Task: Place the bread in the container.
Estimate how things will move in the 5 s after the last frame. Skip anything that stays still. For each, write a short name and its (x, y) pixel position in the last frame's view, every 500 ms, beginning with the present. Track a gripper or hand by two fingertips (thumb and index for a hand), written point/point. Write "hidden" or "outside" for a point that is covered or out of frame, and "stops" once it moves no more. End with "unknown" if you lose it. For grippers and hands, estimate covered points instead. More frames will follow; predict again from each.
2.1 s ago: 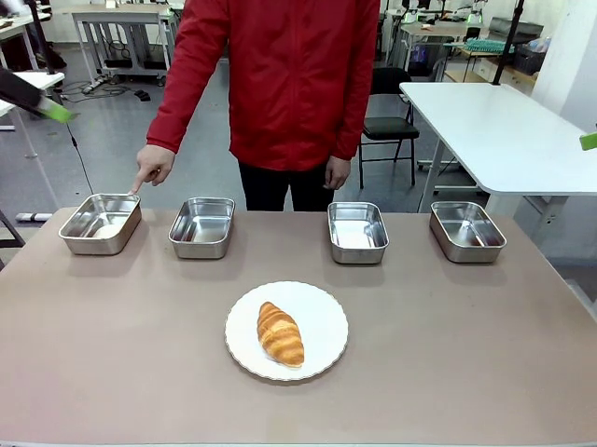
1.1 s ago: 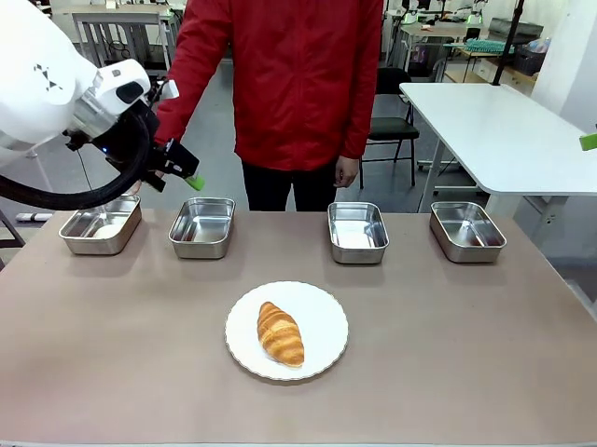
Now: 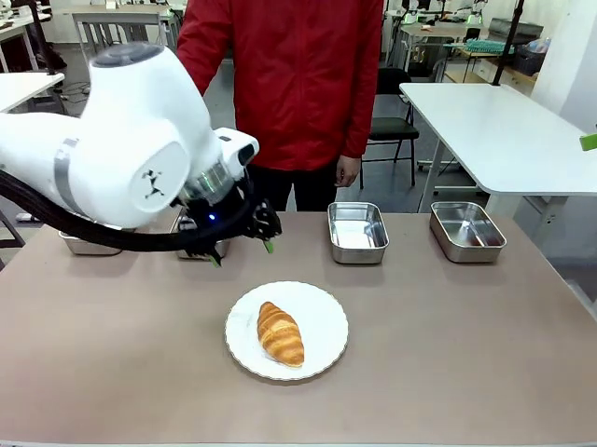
robot's left gripper: (270, 252)/(221, 262) (296, 293)/(249, 311) (299, 294)/(251, 313) (306, 308)/(259, 328) (309, 318)/(263, 337) (311, 324)/(263, 341) (305, 329)/(256, 344) (304, 329)/(256, 344) (300, 333)/(253, 346) (299, 334)/(258, 346) (294, 335)/(265, 344)

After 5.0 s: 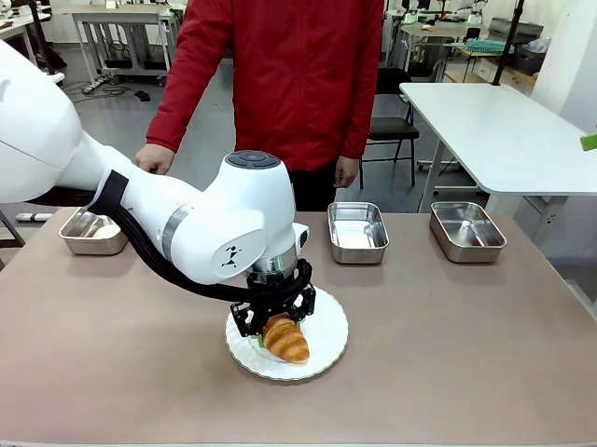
golden croissant: (284, 335) (285, 333) (246, 271) (133, 235) (132, 232) (109, 216) (80, 200) (71, 197) (82, 201) (93, 202) (97, 210)
robot's left gripper: (294, 335)/(265, 344) (293, 334)/(266, 342) (269, 278)/(240, 282) (160, 241)/(132, 237) (156, 245)/(129, 241) (132, 219)/(109, 215) (76, 205)/(61, 198) (84, 206)/(69, 201) (94, 209)/(80, 204) (105, 209)/(91, 204) (110, 214)/(96, 210)

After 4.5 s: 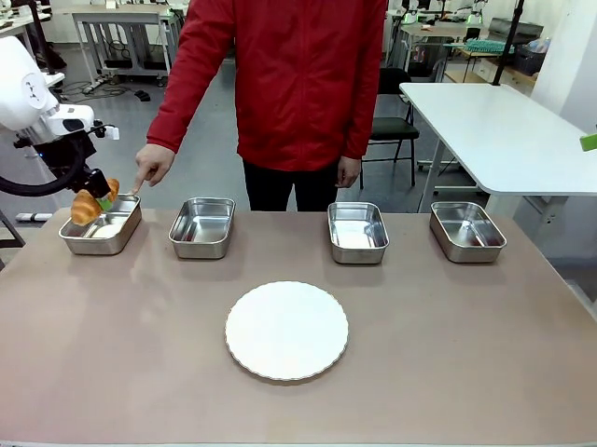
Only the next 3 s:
golden croissant: (93, 202) (97, 210) (101, 219) (104, 225) stops
hand on the left: (151, 184)/(132, 193) (151, 184)/(133, 193) (151, 184)/(133, 193) (158, 184)/(141, 193) (191, 182)/(180, 191) (224, 181)/(218, 190) (243, 180)/(242, 189)
robot's left gripper: (105, 209)/(91, 204) (110, 214)/(96, 210) (113, 211)/(92, 204) (114, 208)/(91, 202) (114, 209)/(91, 203) (115, 198)/(88, 189) (112, 205)/(78, 193)

